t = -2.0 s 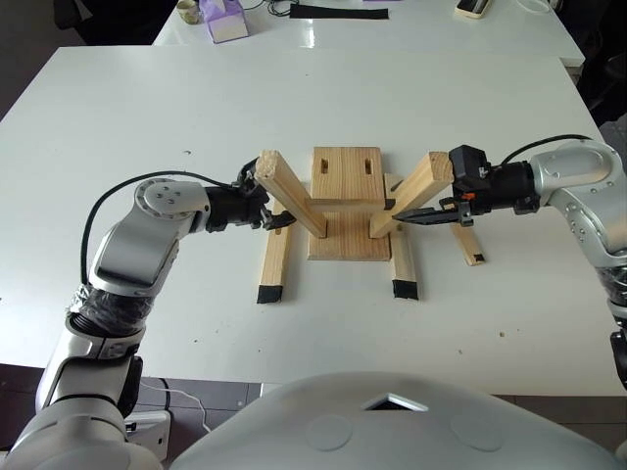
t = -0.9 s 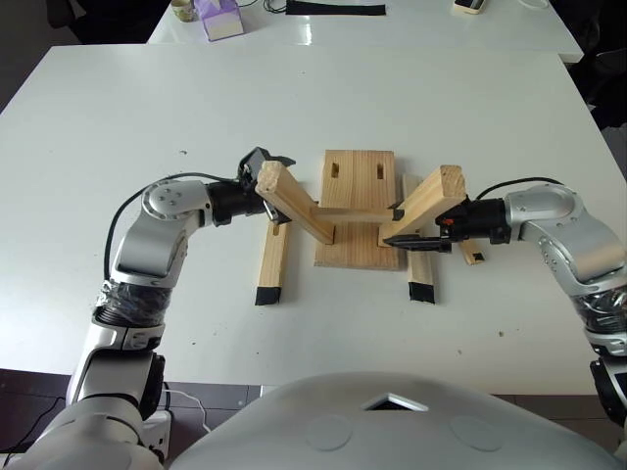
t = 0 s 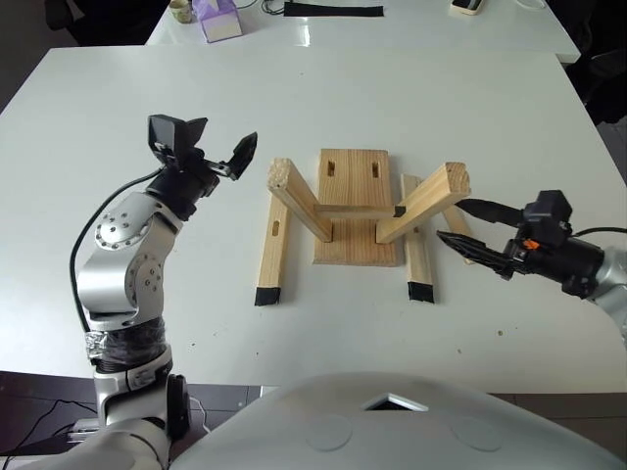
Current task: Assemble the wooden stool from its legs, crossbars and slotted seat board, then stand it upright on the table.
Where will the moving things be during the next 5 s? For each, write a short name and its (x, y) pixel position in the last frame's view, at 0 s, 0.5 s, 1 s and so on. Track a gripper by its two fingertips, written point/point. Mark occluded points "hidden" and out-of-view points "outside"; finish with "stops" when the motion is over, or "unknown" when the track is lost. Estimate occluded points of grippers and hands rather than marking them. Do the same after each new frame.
partly assembled wooden stool: (362, 204) (362, 204) (362, 204) (368, 204) (369, 192) (367, 190) stops
slotted wooden leg with black tip: (274, 243) (274, 243) (274, 243) (274, 243) (274, 243) (274, 243) (274, 243) (271, 243) (268, 243) (264, 243) (258, 243)
slotted wooden leg with black tip: (416, 239) (416, 239) (416, 239) (416, 239) (416, 239) (416, 239) (417, 239) (421, 240) (426, 241) (431, 244) (439, 249)
left gripper: (207, 118)/(256, 132) (197, 58)/(253, 63) (269, 49)/(327, 64) (194, 31)/(260, 40) (224, 73)/(291, 102) (228, 105)/(292, 136) (220, 129)/(277, 151) (232, 150)/(283, 173) (244, 170)/(289, 195) (246, 178)/(290, 203) (235, 167)/(281, 191)
right gripper: (436, 232)/(452, 202) (508, 62)/(561, 50) (381, 71)/(428, 48) (524, 0)/(573, 0) (477, 104)/(538, 103) (463, 147)/(525, 144) (465, 153)/(522, 146) (449, 176)/(499, 160) (432, 198)/(475, 175) (423, 211)/(463, 181) (426, 208)/(466, 177)

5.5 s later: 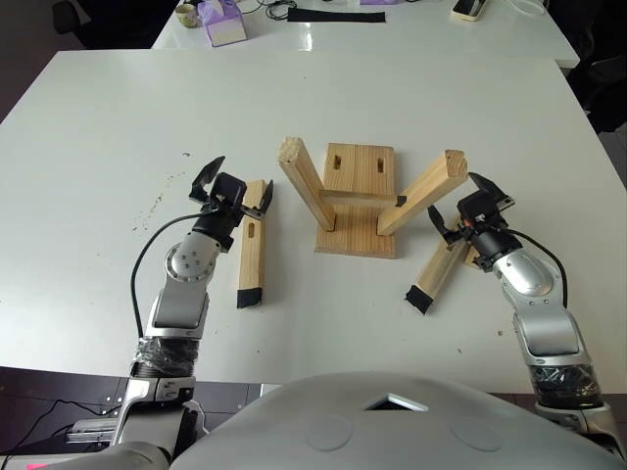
partly assembled wooden stool: (364, 194) (364, 194) (380, 197) (391, 199) (396, 199) (409, 207) (409, 212) (406, 213) (403, 215) (399, 214) (394, 212)
slotted wooden leg with black tip: (447, 255) (447, 255) (458, 260) (472, 258) (483, 249) stops
short wooden crossbar: (482, 236) (483, 236) (490, 236) (497, 236) stops
left gripper: (224, 156)/(272, 179) (264, 133)/(309, 164) (295, 130)/(338, 165) (306, 138)/(347, 173) (311, 142)/(351, 179) (340, 159)/(367, 209) (344, 153)/(376, 197) (317, 140)/(346, 181) (307, 143)/(329, 186) (312, 163)/(331, 208) (312, 189)/(330, 236)
right gripper: (429, 206)/(469, 172) (405, 241)/(434, 206) (412, 250)/(437, 213) (432, 238)/(457, 204) (445, 226)/(474, 194) (435, 233)/(467, 198) (428, 272)/(448, 230) (417, 316)/(426, 268) (406, 324)/(413, 276) (412, 297)/(427, 252) (428, 259)/(454, 219)

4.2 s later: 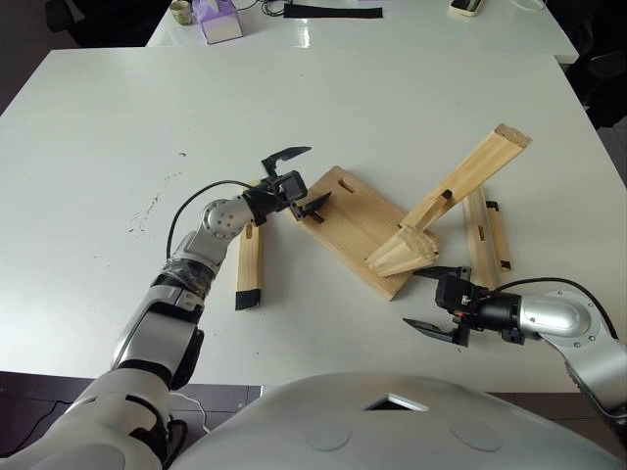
partly assembled wooden stool: (402, 215) (397, 213) (392, 211) (385, 208) (376, 203) (365, 197) (350, 188) stops
slotted wooden leg with black tip: (484, 247) (484, 247) (484, 247) (484, 247) (484, 247) (484, 247) (484, 247) (484, 247) (482, 247) (473, 247) (470, 248)
left gripper: (312, 148)/(332, 192) (312, 173)/(331, 219) (312, 199)/(330, 247) (313, 209)/(329, 258) (316, 196)/(329, 245) (319, 187)/(329, 236) (313, 183)/(331, 232) (281, 159)/(321, 205) (295, 173)/(334, 214) (298, 178)/(335, 219) (297, 178)/(335, 218)
right gripper: (403, 319)/(411, 272) (418, 282)/(438, 239) (434, 244)/(464, 206) (434, 227)/(467, 192) (410, 240)/(435, 207) (389, 246)/(408, 215) (400, 225)/(424, 197) (473, 214)/(512, 192) (495, 228)/(536, 218) (483, 242)/(519, 233) (481, 246)/(503, 239)

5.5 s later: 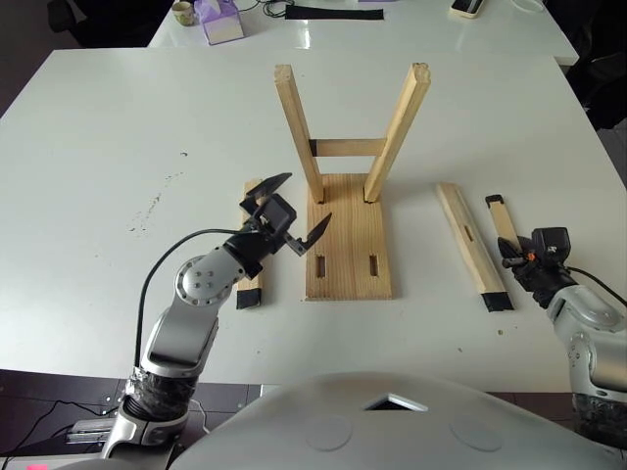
short wooden crossbar: (506, 229) (475, 95) (424, 121) (382, 143) (376, 146) (369, 148) (348, 159) (265, 198) (224, 193) (228, 217) (231, 223)
left gripper: (292, 173)/(332, 212) (291, 98)/(332, 137) (346, 94)/(375, 135) (390, 94)/(408, 135) (390, 109)/(403, 143) (389, 123)/(398, 150) (371, 144)/(377, 165) (284, 188)/(289, 208) (238, 184)/(244, 202) (242, 208)/(245, 225) (245, 214)/(247, 232)
right gripper: (499, 238)/(515, 236) (480, 128)/(495, 112) (440, 154)/(447, 133) (407, 176)/(407, 150) (401, 177)/(400, 149) (396, 178)/(393, 148) (406, 174)/(402, 145) (475, 151)/(480, 128) (457, 173)/(469, 152) (447, 178)/(461, 158) (441, 184)/(456, 163)

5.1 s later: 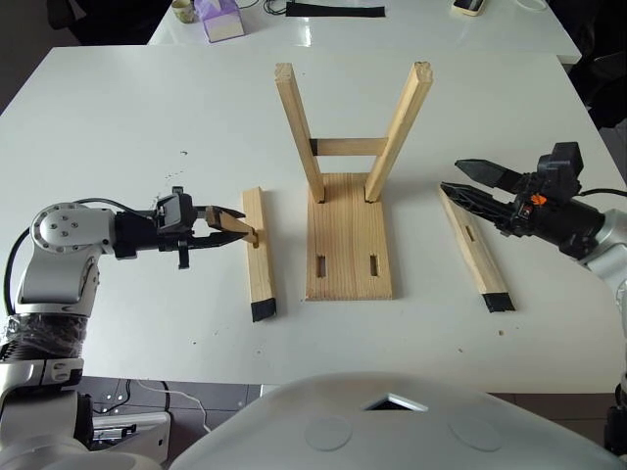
short wooden crossbar: (231, 224) (236, 221) (235, 233) (244, 229) (250, 229) (251, 229) (246, 221) (240, 223) stops
left gripper: (246, 215)/(248, 233) (252, 213)/(255, 231) (251, 226)/(253, 243) (259, 223)/(261, 239) (264, 222)/(267, 239) (265, 221)/(268, 238) (259, 227)/(268, 253) (246, 182)/(261, 211) (227, 107)/(244, 136) (254, 121)/(270, 146) (285, 179)/(301, 206)
right gripper: (440, 185)/(455, 164) (441, 188)/(456, 166) (438, 192)/(452, 171) (431, 194)/(444, 172) (428, 199)/(442, 175) (428, 201)/(442, 177) (426, 203)/(439, 179) (427, 204)/(440, 180) (426, 205)/(439, 181) stops

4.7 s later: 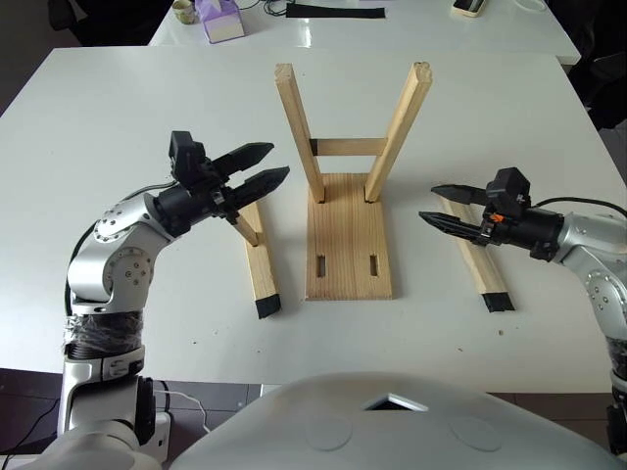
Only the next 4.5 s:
slotted wooden leg with black tip: (258, 253) (256, 253) (246, 250) (237, 245) (239, 240) (241, 236) (238, 224) (198, 142) (156, 10) (418, 65)
short wooden crossbar: (237, 223) (236, 224) (227, 219) (218, 213) (222, 208) (227, 203) (224, 191) (165, 116) hidden (318, 8)
left gripper: (274, 145)/(290, 168) (292, 202)/(309, 230) (265, 229)/(277, 258) (233, 244)/(242, 272) (231, 244)/(244, 266) (230, 244)/(246, 260) (223, 233)/(240, 244) (182, 166)/(206, 171) (132, 0)/(170, 0) (367, 112)/(384, 160)
right gripper: (418, 213)/(430, 189) (429, 205)/(442, 182) (445, 186)/(463, 168) (459, 168)/(483, 156) (463, 172)/(489, 160) (468, 175)/(494, 165) (464, 176)/(491, 165) (469, 163)/(496, 152) (522, 71)/(549, 61) (453, 70)/(464, 24)

